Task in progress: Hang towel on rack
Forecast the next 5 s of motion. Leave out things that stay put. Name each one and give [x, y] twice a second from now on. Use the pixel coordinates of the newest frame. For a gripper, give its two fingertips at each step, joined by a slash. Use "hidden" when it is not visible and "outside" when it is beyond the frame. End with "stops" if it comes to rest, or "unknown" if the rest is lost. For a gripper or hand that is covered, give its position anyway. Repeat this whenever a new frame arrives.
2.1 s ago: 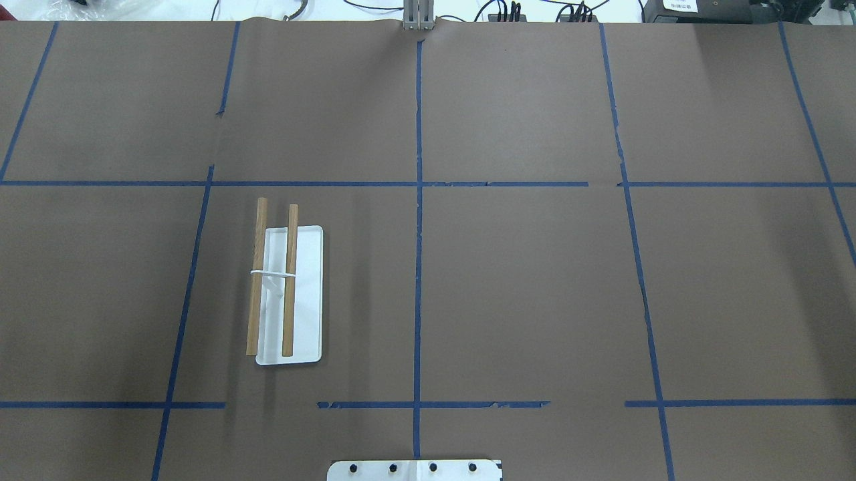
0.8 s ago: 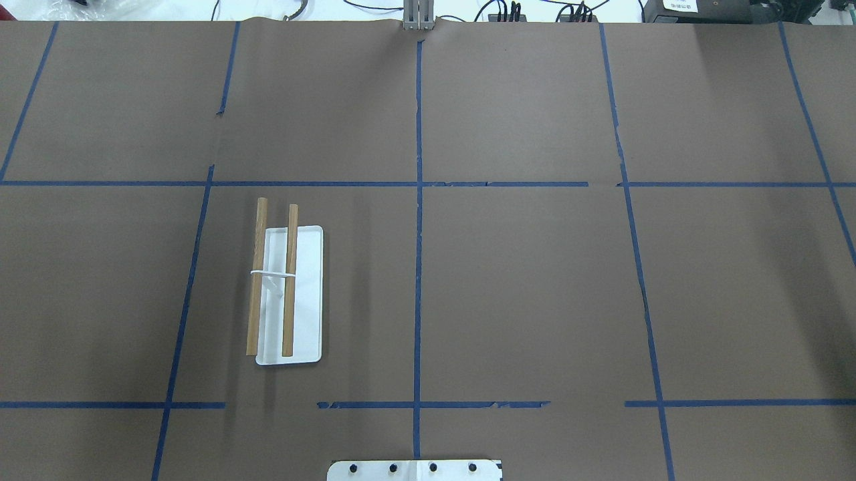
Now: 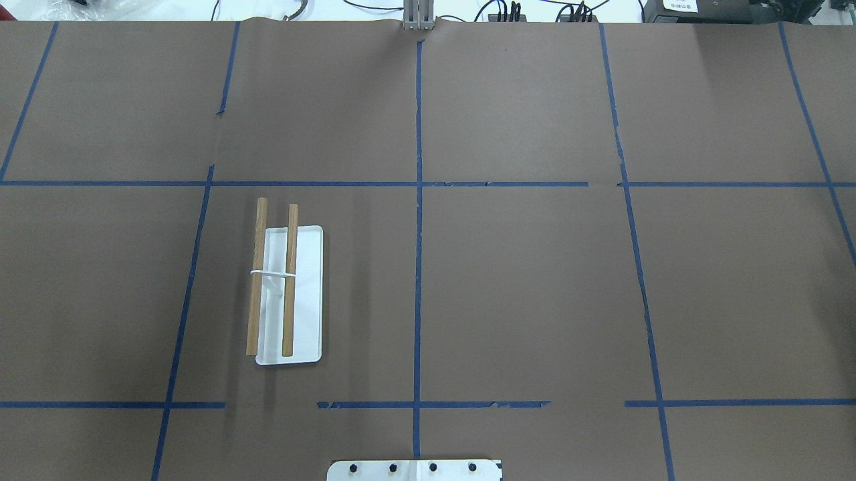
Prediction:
purple towel: hidden hidden hidden hidden hidden hidden [848, 245] [791, 177] [647, 147] [527, 171] [477, 203]
robot's left gripper: outside outside outside outside outside outside outside outside outside [42, 116]/[82, 123] [192, 147]/[232, 127]
robot's right gripper: outside outside outside outside outside outside outside [833, 124]/[833, 124] [675, 98]/[675, 98] [547, 121]/[548, 120] [482, 151]/[482, 151]

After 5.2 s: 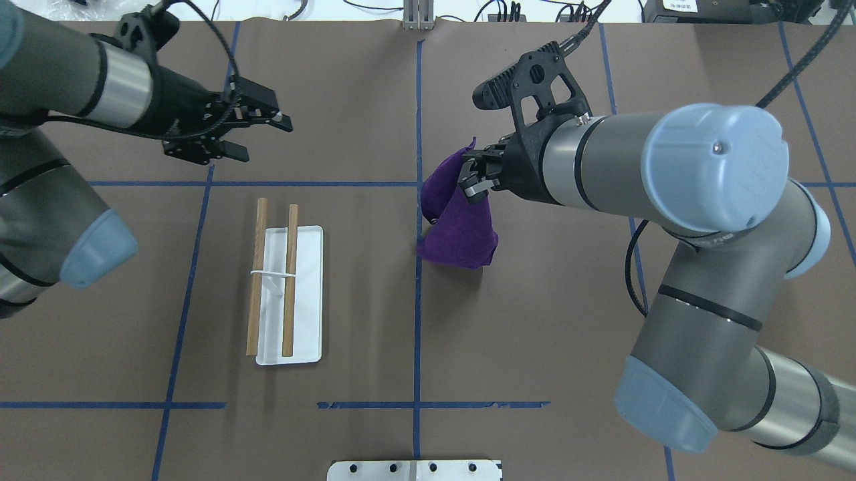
purple towel: [456, 216] [442, 220] [433, 222] [437, 223] [432, 227] [432, 227] [432, 227] [412, 232] [375, 243] [332, 256] [290, 269]
robot's left gripper: [247, 154]/[289, 127] [332, 180]/[371, 150] [376, 194]/[413, 165] [385, 192]/[418, 166] [392, 194]/[423, 171] [407, 188]/[416, 181] [409, 186]/[410, 185] [395, 191]/[396, 190] [349, 208]/[350, 208] [268, 242]/[269, 242] [195, 263]/[196, 263]
robot's right gripper: [468, 160]/[469, 160] [439, 165]/[440, 165] [432, 162]/[433, 162] [430, 161]/[431, 161] [428, 160]/[429, 160] [428, 160]/[428, 159] [428, 162]/[429, 162] [432, 195]/[457, 178] [498, 193]/[554, 167] [612, 173]/[661, 145] [732, 176]/[780, 148]

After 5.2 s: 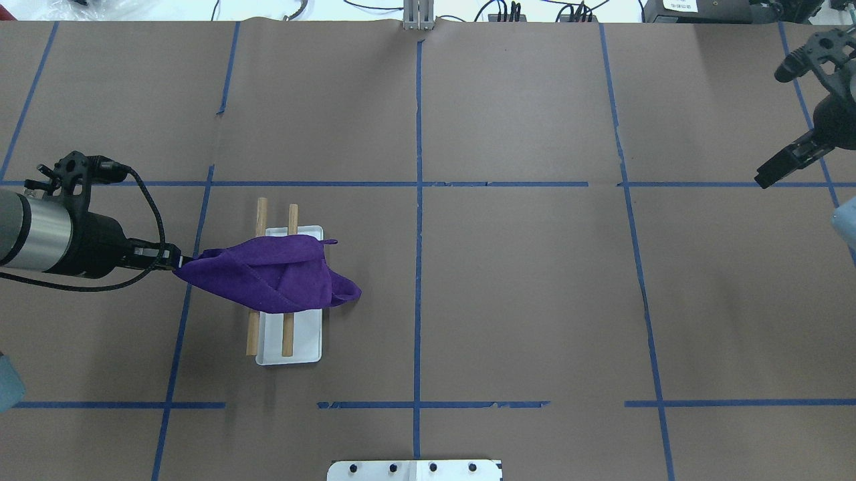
robot's left gripper: [190, 265]/[190, 265] [182, 268]/[183, 269] [159, 260]/[184, 265] [37, 225]/[84, 244] outside outside outside outside outside outside outside
robot's right gripper: [760, 180]/[808, 152] [808, 187]/[855, 161] outside outside outside outside stops

